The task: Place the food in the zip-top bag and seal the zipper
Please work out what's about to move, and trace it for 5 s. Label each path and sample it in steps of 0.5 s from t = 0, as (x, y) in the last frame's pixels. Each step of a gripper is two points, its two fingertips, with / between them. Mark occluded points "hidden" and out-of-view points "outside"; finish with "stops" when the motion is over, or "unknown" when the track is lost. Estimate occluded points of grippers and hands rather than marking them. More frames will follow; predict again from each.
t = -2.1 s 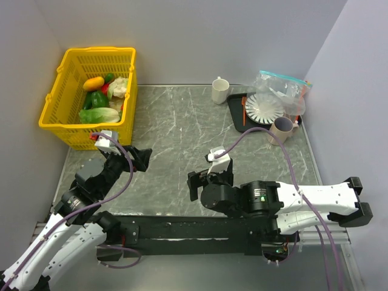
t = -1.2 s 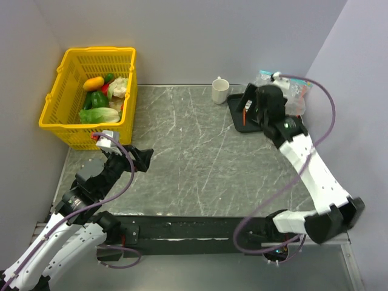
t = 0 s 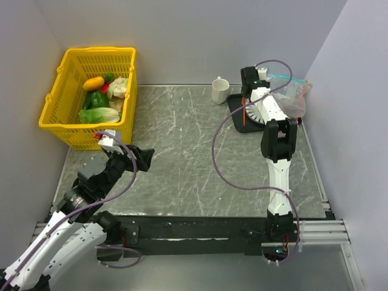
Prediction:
clear zip-top bag with blue zipper: (283, 95) (282, 96) (281, 96) (279, 96) (279, 96) (275, 98) (269, 102) (259, 110) (256, 110) (257, 109) (255, 106)
robot's right gripper: (261, 104)/(268, 104) (264, 110)/(264, 110) (258, 103)/(274, 106) (260, 105)/(274, 112) (260, 105)/(273, 112) (267, 108)/(267, 108) (268, 99)/(268, 99) (243, 92)/(247, 93) (266, 103)/(280, 112) (265, 108)/(275, 119) (268, 110)/(268, 110)

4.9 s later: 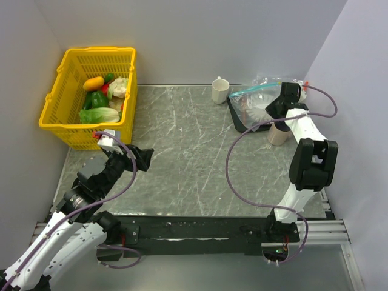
clear zip-top bag with blue zipper: (255, 107) (241, 107) (202, 129) (193, 164) (193, 164) (193, 164) (193, 164) (193, 164) (198, 166) (203, 168) (204, 168)
robot's left gripper: (131, 145)/(152, 148) (132, 145)/(152, 148) (131, 145)/(152, 148) (130, 145)/(151, 148) (127, 145)/(149, 147) (122, 145)/(144, 146) (122, 145)/(143, 147) (122, 145)/(143, 147) (127, 146)/(148, 147) (157, 151)/(175, 152) (172, 153)/(185, 153)
robot's right gripper: (269, 112)/(269, 112) (255, 95)/(255, 95) (221, 124)/(228, 125) (217, 149)/(231, 149) (173, 137)/(187, 137) (170, 144)/(181, 145) (172, 148)/(184, 149) (181, 152)/(181, 152) (189, 153)/(189, 153) stops

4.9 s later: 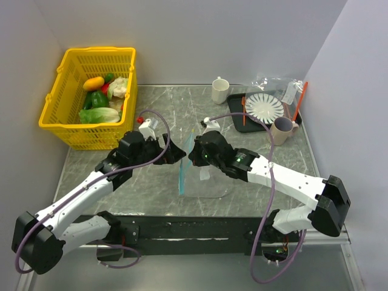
clear zip-top bag with blue zipper: (205, 169) (197, 162) (170, 143) (168, 144) (167, 145) (174, 146) (183, 147) (178, 153) stops
robot's left gripper: (170, 153)/(185, 153) (179, 149)/(179, 149) (166, 133)/(166, 133) (165, 134)/(165, 134) (163, 137)/(163, 137) (157, 139)/(157, 139) (157, 140)/(157, 140) (159, 142)/(159, 142) stops
robot's right gripper: (190, 156)/(190, 156) (192, 154)/(192, 154) (180, 142)/(199, 138) (170, 146)/(186, 141) (164, 148)/(181, 144) (178, 138)/(194, 134) (191, 135)/(208, 129) (189, 135)/(209, 129) (181, 138)/(201, 131) (180, 136)/(197, 131) (163, 147)/(176, 142)

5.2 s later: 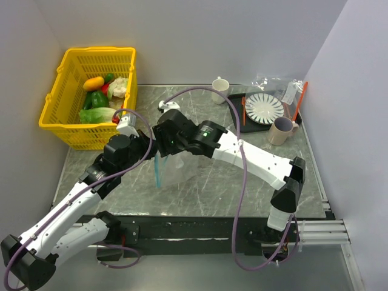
clear zip-top bag with blue zipper: (176, 155) (177, 154) (186, 151) (198, 149) (200, 150) (203, 150) stops
green bell pepper: (99, 100) (99, 100) (99, 100) (99, 100) hidden hidden hidden (100, 100) (101, 101) (96, 96) (88, 85)
orange-yellow mango: (93, 84) (93, 84) (93, 84) (93, 84) (93, 84) (93, 84) (93, 84) (94, 83) (95, 83) (95, 89) (96, 99)
robot's left gripper: (160, 142)/(160, 142) (159, 142)/(159, 142) (162, 144)/(162, 144) (166, 147)/(166, 147) (160, 143)/(176, 140) (123, 111)/(145, 106) (78, 89)/(99, 78) (88, 97)/(104, 86) (93, 106)/(107, 96) (95, 106)/(107, 98) (81, 76)/(94, 67)
robot's right gripper: (160, 149)/(174, 144) (175, 146)/(176, 145) (188, 138)/(188, 138) (203, 130)/(203, 130) (200, 139)/(200, 139) (199, 139)/(199, 139) (201, 138)/(201, 138) (201, 140)/(201, 140) (200, 142)/(200, 142) stops

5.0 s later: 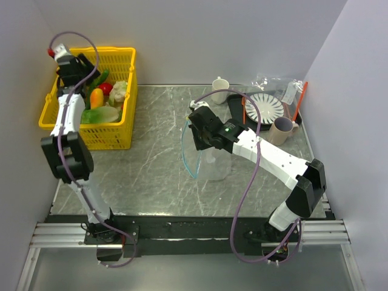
clear zip-top bag with blue zipper: (206, 152) (200, 152) (196, 150) (202, 149) (206, 150) (204, 150) (199, 149) (199, 147) (202, 149) stops
green bell pepper: (87, 85) (117, 93) (168, 120) (185, 134) (190, 137) (195, 145) (206, 164) (200, 164) (202, 167) stops
robot's left gripper: (83, 79)/(96, 69) (114, 90)/(125, 81) (177, 121)/(185, 117) (183, 132)/(194, 128) (183, 134)/(201, 129) (185, 133)/(204, 129) (183, 134)/(202, 131) (104, 97)/(123, 86) (74, 88)/(92, 76) (91, 83)/(103, 69) (107, 86)/(106, 70)
robot's right gripper: (199, 143)/(199, 143) (195, 143)/(195, 143) (192, 143)/(192, 143) (197, 135)/(197, 135) (198, 139)/(198, 139) (201, 137)/(201, 137) (203, 138)/(203, 138) (204, 137)/(204, 137) (206, 138)/(206, 138) stops

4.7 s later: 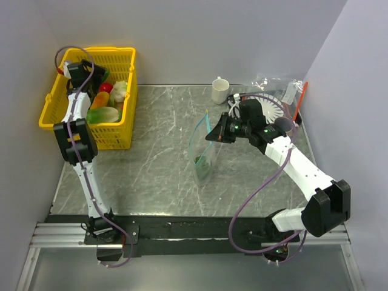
orange-yellow mango: (99, 101) (100, 101) (101, 101) (102, 101) (102, 101) (102, 101) hidden hidden (103, 92) (143, 88) (183, 102)
robot's left gripper: (99, 85)/(105, 69) (105, 75)/(100, 60) (105, 73)/(97, 60) (103, 79)/(104, 63) (90, 66)/(105, 56) (93, 97)/(110, 92) (94, 107)/(102, 105) (87, 98)/(98, 95) (98, 85)/(109, 81) (133, 66)/(143, 63) (187, 93)/(193, 90)

